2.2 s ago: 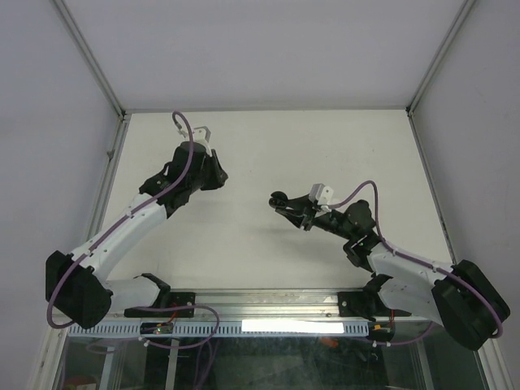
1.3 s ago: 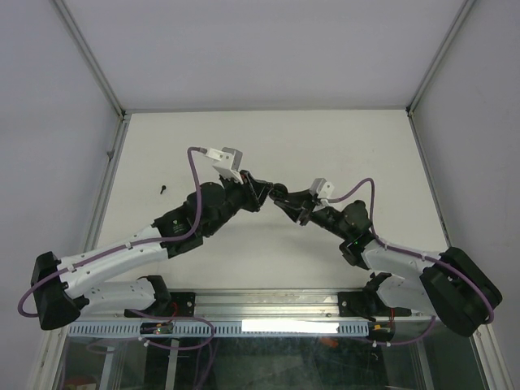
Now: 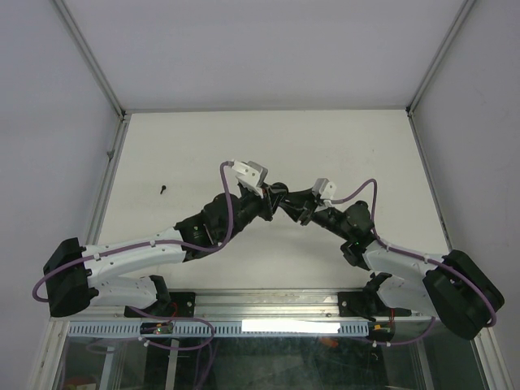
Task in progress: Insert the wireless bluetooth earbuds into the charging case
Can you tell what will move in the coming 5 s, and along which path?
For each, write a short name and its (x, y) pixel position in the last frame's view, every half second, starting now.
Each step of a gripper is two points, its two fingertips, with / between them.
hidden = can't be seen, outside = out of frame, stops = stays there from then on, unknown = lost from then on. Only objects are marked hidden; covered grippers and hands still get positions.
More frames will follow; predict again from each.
black charging case: (279, 191) (279, 191) (280, 192) (283, 192) (284, 196) stops
robot's left gripper: (281, 188)/(285, 190) (281, 189)/(285, 192) (280, 189)/(289, 195) (262, 180)/(283, 190) (210, 169)/(233, 171) (173, 180)/(194, 176) (156, 183)/(173, 178) (161, 189)/(171, 186) (161, 189)/(170, 186) (164, 188)/(169, 186) (168, 187)/(171, 187)
robot's right gripper: (275, 199)/(278, 193) (275, 198)/(278, 193) (276, 199)/(279, 194) (279, 200)/(282, 195) (281, 202)/(284, 197) stops

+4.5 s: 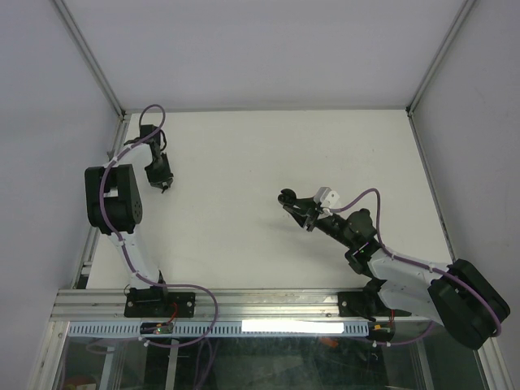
black charging case: (287, 197) (286, 198) (285, 199) (283, 200) (281, 197) (278, 192) stops
black earbud: (164, 189) (172, 192) (191, 196) (220, 191) (242, 186) (257, 184) (269, 184) hidden hidden hidden hidden
robot's left gripper: (164, 187)/(169, 186) (169, 188)/(172, 187) (193, 197)/(196, 196) (223, 188)/(225, 187) (245, 180)/(247, 178) (256, 178)/(257, 176) (268, 182)/(270, 181) (272, 185)/(275, 184) (272, 185)/(274, 183) (273, 185)/(275, 184) (268, 186)/(276, 183)
robot's right gripper: (284, 204)/(287, 199) (284, 205)/(287, 200) (283, 206)/(287, 201) (281, 208)/(284, 203) (278, 202)/(281, 197) (274, 199)/(278, 195) stops

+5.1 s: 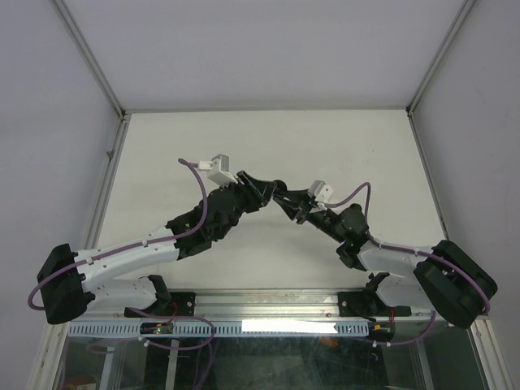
black charging case: (278, 188) (279, 188) (273, 194) (270, 202) (268, 208) (269, 213) (280, 209) (292, 209) (304, 208) stops
robot's left gripper: (266, 186)/(274, 183) (256, 178)/(273, 176) (257, 177)/(271, 181) (267, 193)/(277, 197) (270, 195)/(278, 199) (259, 184)/(270, 190) (198, 171)/(225, 170) (160, 183)/(186, 174) (160, 177)/(186, 168) (141, 189)/(167, 184) (142, 202)/(168, 196)
robot's right gripper: (274, 195)/(278, 190) (275, 194)/(279, 189) (271, 201)/(273, 196) (267, 207)/(268, 201) (268, 210)/(269, 204) (270, 218)/(271, 214) (285, 216)/(288, 215) (299, 213)/(303, 213) (304, 207)/(319, 207) (332, 194)/(360, 192) (365, 199)/(395, 199)

